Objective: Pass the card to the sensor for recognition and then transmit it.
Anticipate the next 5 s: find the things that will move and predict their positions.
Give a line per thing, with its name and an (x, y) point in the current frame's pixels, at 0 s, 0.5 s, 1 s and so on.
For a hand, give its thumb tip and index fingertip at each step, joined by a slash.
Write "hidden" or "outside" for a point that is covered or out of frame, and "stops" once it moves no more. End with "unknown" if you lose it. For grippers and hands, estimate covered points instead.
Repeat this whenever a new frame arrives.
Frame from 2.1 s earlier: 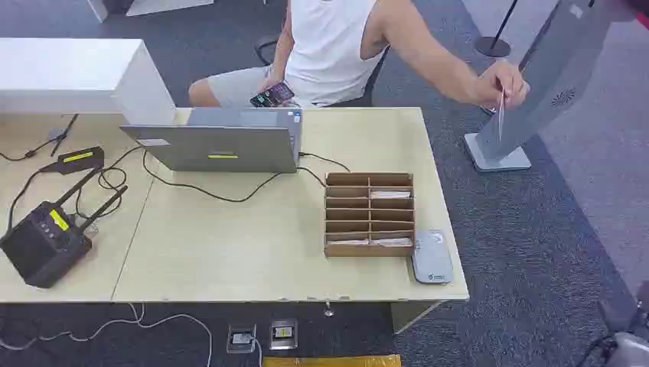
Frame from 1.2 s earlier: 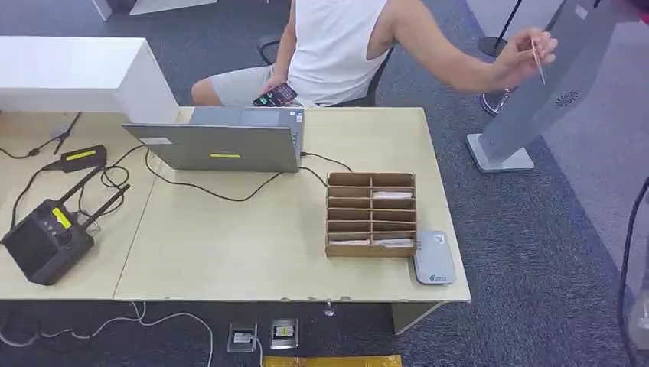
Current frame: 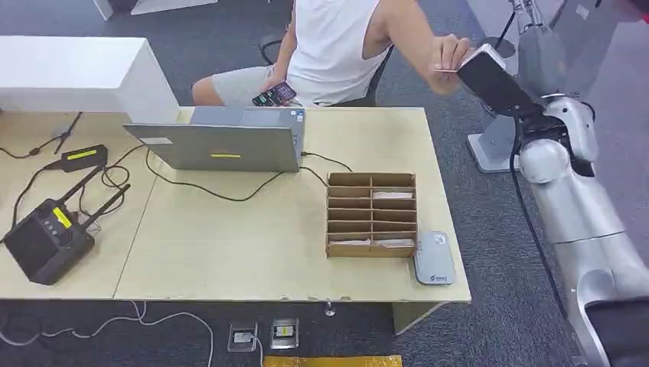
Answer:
printed ID card: (454, 70) (474, 47) (466, 59) (463, 114) (462, 164) (458, 193) (454, 223) (449, 233) (443, 242) (439, 245) (436, 246)
black smartphone: (275, 95) (275, 95) (270, 78) (265, 67) (265, 70) (266, 74) (267, 79) (268, 83) (260, 86) (259, 94) (259, 96)
robot hand: (494, 58)/(513, 0) (490, 44)/(494, 34) (479, 57)/(477, 49) (473, 113)/(469, 106) (471, 163)/(466, 156) (465, 192)/(461, 185) (460, 221)/(456, 214) (455, 231)/(450, 224) (449, 241)/(444, 235) (444, 245)/(439, 239) (442, 246)/(436, 240)
human hand on the left: (265, 88)/(270, 103) (265, 88)/(270, 103) (258, 71)/(261, 83) (253, 58)/(255, 71) (255, 61)/(256, 74) (258, 65)/(257, 79) (260, 70)/(259, 84) (260, 72)/(260, 88) (263, 76)/(255, 89) (256, 85)/(253, 97) (255, 87)/(252, 99)
human hand on the right: (442, 72)/(448, 66) (456, 58)/(458, 49) (367, 71)/(362, 69) (289, 72)/(278, 81) (276, 70)/(264, 80) (277, 74)/(265, 85) (279, 78)/(266, 90) (279, 80)/(266, 94) (274, 79)/(262, 95) (274, 87)/(262, 103) (274, 92)/(260, 104)

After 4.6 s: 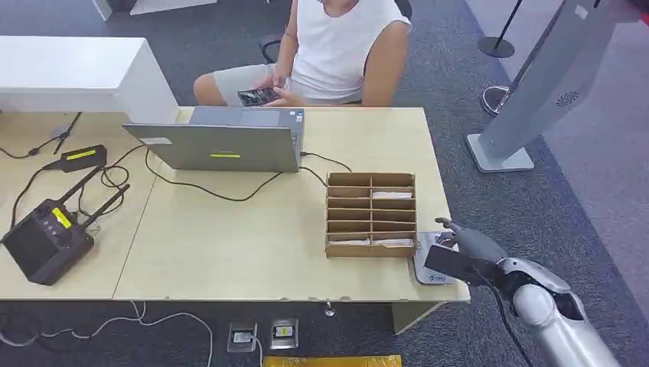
printed ID card: (438, 245) (436, 246) (434, 246) (431, 246) (432, 236) (441, 209) (424, 168) (407, 128) (392, 96) (384, 100) (381, 112)
black smartphone: (260, 96) (259, 96) (258, 95) (257, 95) (257, 95) (258, 95) (261, 93) (265, 90) (268, 87) (269, 81) (265, 80)
robot hand: (443, 245)/(438, 239) (441, 246)/(436, 240) (439, 247)/(434, 241) (437, 248)/(431, 242) (438, 237)/(433, 231) (446, 210)/(441, 204) (430, 168)/(425, 161) (413, 127)/(409, 119) (398, 94)/(394, 86) (390, 99)/(387, 88) (387, 111)/(385, 83)
human hand on the left: (255, 87)/(253, 99) (256, 87)/(251, 99) (257, 86)/(250, 98) (256, 86)/(250, 98) (255, 87)/(250, 99) (253, 88)/(250, 99) (257, 86)/(254, 98) (260, 85)/(258, 96) (263, 82)/(261, 93) (263, 76)/(260, 86) (257, 75)/(258, 85)
human hand on the right: (275, 89)/(263, 104) (273, 92)/(260, 104) (272, 95)/(257, 104) (273, 95)/(257, 104) (275, 94)/(257, 104) (278, 91)/(258, 103) (284, 83)/(270, 97) (290, 75)/(282, 91) (313, 73)/(308, 87) (386, 96)/(373, 93) (386, 108)/(376, 110)

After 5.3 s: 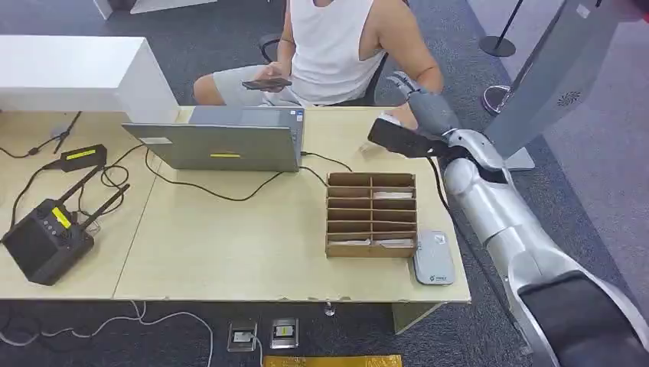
black smartphone: (267, 83) (266, 84) (258, 89) stops
robot hand: (384, 125)/(389, 78) (389, 158)/(404, 90) (390, 196)/(403, 127) (385, 230)/(393, 161) (385, 242)/(389, 178) (385, 252)/(387, 195) (388, 263)/(391, 206) (388, 266)/(398, 208) (388, 261)/(404, 206) (388, 255)/(399, 204) (389, 252)/(397, 209)
human hand on the left: (257, 77)/(260, 88) (262, 77)/(259, 88) (254, 82)/(251, 93) (250, 85)/(248, 97) (251, 83)/(248, 96) (258, 84)/(248, 93) (261, 84)/(248, 91) (254, 82)/(248, 93) (263, 63)/(259, 70) (283, 15)/(285, 12) (274, 30)/(270, 24)
human hand on the right: (381, 134)/(370, 141) (342, 112)/(333, 123) (273, 84)/(257, 99) stops

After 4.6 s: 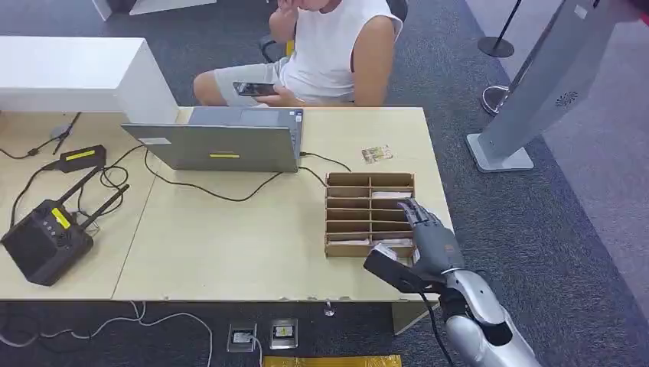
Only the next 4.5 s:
white card: (392, 242) (392, 242) (392, 242) (391, 240) (390, 240) (399, 194) (405, 158) (412, 123) (397, 132) (379, 148)
black smartphone: (256, 89) (255, 89) (255, 89) (256, 89) (256, 90) (256, 90) (268, 86) (280, 82) (282, 85) (282, 88)
robot hand: (387, 253)/(399, 204) (389, 252)/(397, 211) (391, 250)/(395, 217) (394, 244)/(396, 232) (393, 243)/(396, 231) (403, 194)/(405, 180) (409, 160)/(410, 147) (415, 127)/(416, 113) (448, 120)/(464, 89) (479, 120)/(511, 71)
human hand on the left: (287, 5)/(290, 0) (271, 36)/(265, 30) (256, 68)/(239, 59) (250, 82)/(235, 80) (253, 84)/(249, 94) (256, 81)/(250, 94) (262, 77)/(260, 91) (269, 74)/(270, 87) (268, 73)/(271, 90) (266, 73)/(271, 93)
human hand on the right: (275, 88)/(255, 99) (275, 88)/(255, 99) (275, 88)/(255, 99) (275, 88)/(255, 99) (275, 88)/(255, 99) (275, 86)/(256, 99) (336, 97)/(328, 107) (397, 108)/(400, 115) (399, 126)/(400, 134) (388, 142)/(384, 152)

